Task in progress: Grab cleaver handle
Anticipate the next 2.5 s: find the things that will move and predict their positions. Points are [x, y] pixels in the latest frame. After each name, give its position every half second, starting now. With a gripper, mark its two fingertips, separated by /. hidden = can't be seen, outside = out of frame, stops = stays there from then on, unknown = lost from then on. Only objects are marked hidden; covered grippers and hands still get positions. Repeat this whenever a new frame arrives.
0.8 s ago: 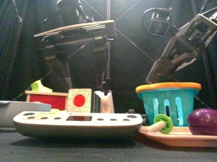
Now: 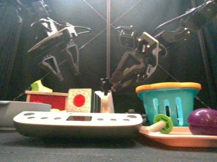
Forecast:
teal basket with orange rim: [169, 105] [171, 105] [174, 105] stops
left gripper: [62, 80]/[77, 75] [61, 82]/[70, 74] [61, 80]/[69, 73] [59, 82]/[65, 75] [58, 80]/[64, 72] [57, 80]/[62, 71]
right gripper: [111, 82]/[113, 91] [122, 104]/[125, 110] [140, 117]/[142, 118] [136, 121]/[139, 121] [136, 124]/[140, 124] [138, 123]/[141, 122]

